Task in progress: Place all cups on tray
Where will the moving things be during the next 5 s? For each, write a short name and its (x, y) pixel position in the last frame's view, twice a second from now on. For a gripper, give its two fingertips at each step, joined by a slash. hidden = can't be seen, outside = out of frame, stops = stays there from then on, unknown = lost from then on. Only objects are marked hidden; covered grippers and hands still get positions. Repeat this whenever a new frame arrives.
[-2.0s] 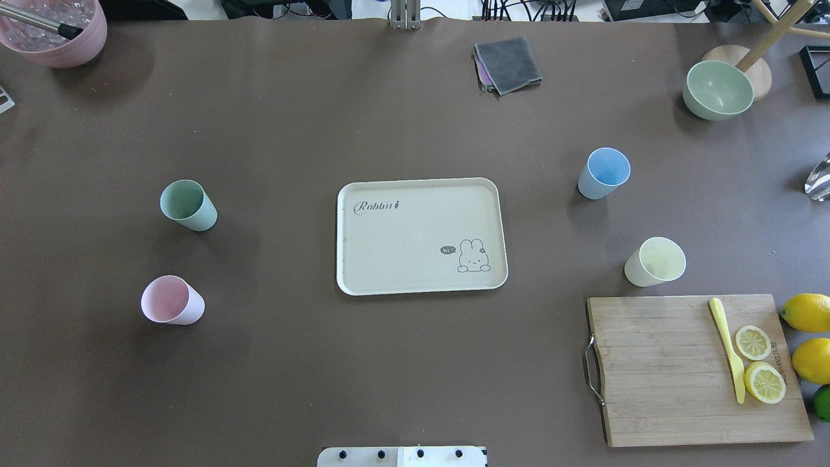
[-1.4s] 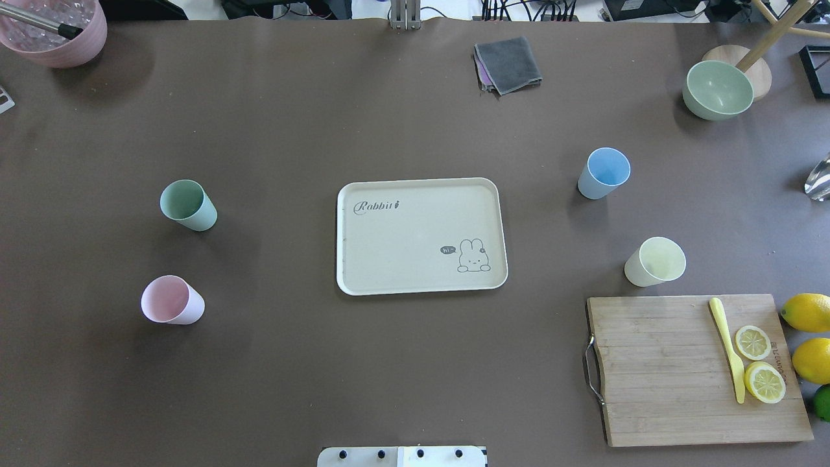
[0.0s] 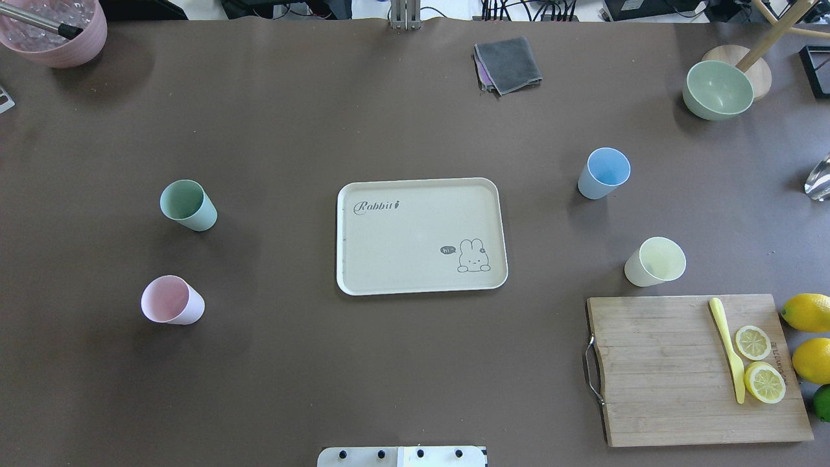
pale yellow cup: (655, 262) (655, 262) (655, 262) (655, 262) (655, 262) (655, 262) (655, 262) (655, 262) (655, 262) (655, 260) (648, 244)
robot's left gripper: outside outside outside outside outside outside outside/(15, 149) (61, 208)/(109, 204) (77, 223)/(125, 220) (85, 238)/(132, 235) (106, 275)/(155, 275)
robot's right gripper: outside outside outside outside (813, 177)/outside (693, 189)/(738, 193) (661, 232)/(704, 233) (659, 245)/(702, 245) (663, 269)/(698, 267) (665, 267)/(667, 267) (671, 248)/(673, 248)

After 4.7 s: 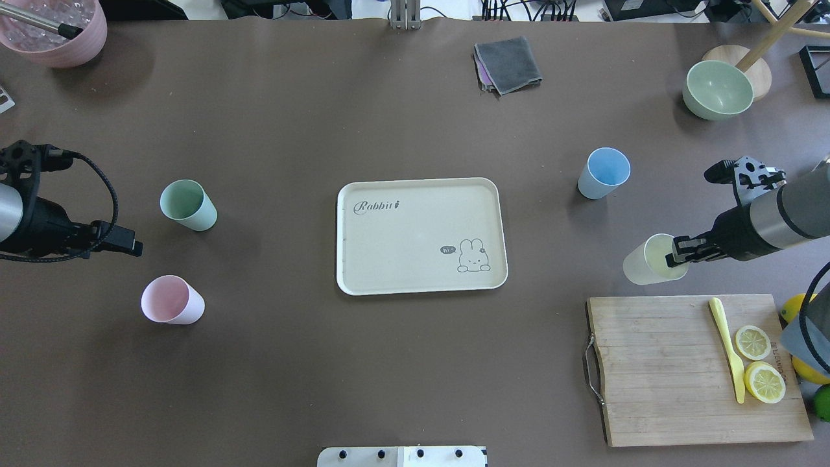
pale yellow cup: (655, 259) (642, 232) (629, 205) (601, 205) (553, 221) (494, 230) (467, 235) (463, 241) stops
pink cup: (172, 300) (172, 300) (172, 300) (181, 290) (231, 261) (291, 242) (343, 247) (387, 262) (383, 257) (380, 252) (379, 251)
robot's left gripper: (92, 252)/(140, 250) (117, 288)/(165, 288) (135, 292)/(171, 293) (161, 290)/(163, 290) (211, 265)/(213, 265) (278, 237)/(280, 236) (328, 262)/(330, 261) (368, 268)/(370, 268) (365, 263)/(367, 263) (365, 259)/(367, 258) (352, 255)/(370, 250)
robot's right gripper: (668, 261)/(669, 261) (666, 235)/(668, 235) (645, 210)/(646, 211) (620, 206)/(622, 206) (570, 225)/(572, 225) (505, 233)/(506, 233) (484, 237)/(486, 237) (479, 242)/(480, 242) (474, 213)/(506, 214) (511, 160)/(560, 167) (590, 131)/(640, 136)

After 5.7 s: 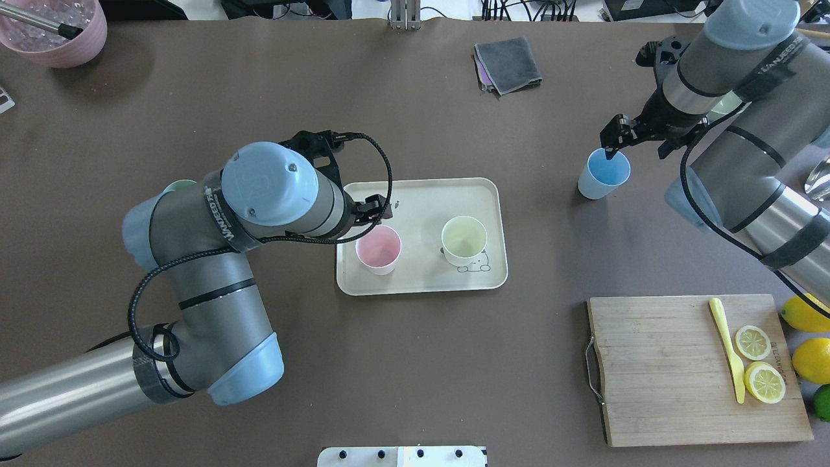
blue cup: (603, 173) (600, 168) (596, 163) (564, 146) (530, 141) (505, 149) (482, 158) (473, 170) (466, 183) stops
green cup: (188, 205) (188, 205) (188, 205) (188, 205) (188, 205) (188, 205) (188, 205) (188, 205) (191, 203) (209, 195) (239, 180)
robot's left gripper: (328, 231)/(378, 219) (288, 183)/(343, 173) (203, 143)/(258, 143) (130, 134)/(185, 143) (105, 155)/(155, 163) (154, 173)/(200, 175) (152, 183)/(197, 185) (142, 189)/(185, 193) (166, 196)/(175, 196) (184, 191)/(185, 191) (261, 173)/(263, 173)
robot's right gripper: (610, 153)/(659, 153) (604, 176)/(646, 174) (610, 169)/(619, 169) (584, 143)/(586, 142) (537, 142)/(538, 142) (517, 157)/(519, 157) (500, 156)/(502, 156) (488, 175)/(489, 175) (482, 186)/(484, 186) (477, 184)/(489, 183) (480, 149)/(526, 151)

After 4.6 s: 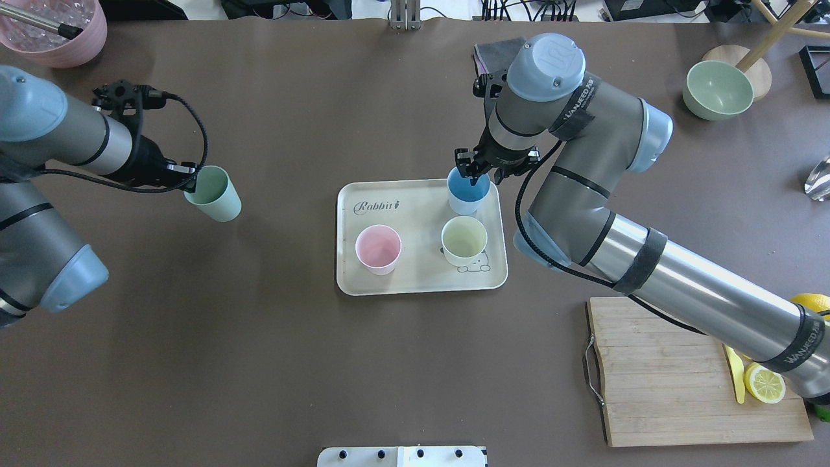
green cup: (213, 193) (254, 182) (362, 191) (375, 203) stops
robot's left gripper: (191, 187)/(192, 187) (274, 175)/(275, 175) (341, 188)/(342, 188) (360, 199)/(362, 198) (303, 161)/(349, 152) (162, 93)/(216, 90) outside/(46, 73) outside outside outside outside
robot's right gripper: (475, 181)/(493, 180) (485, 144)/(533, 147) (543, 126)/(591, 128) (576, 127)/(623, 127) (613, 122)/(661, 122) (649, 102)/(699, 103) (682, 109)/(732, 109) (723, 118)/(774, 118) (804, 150)/outside outside outside

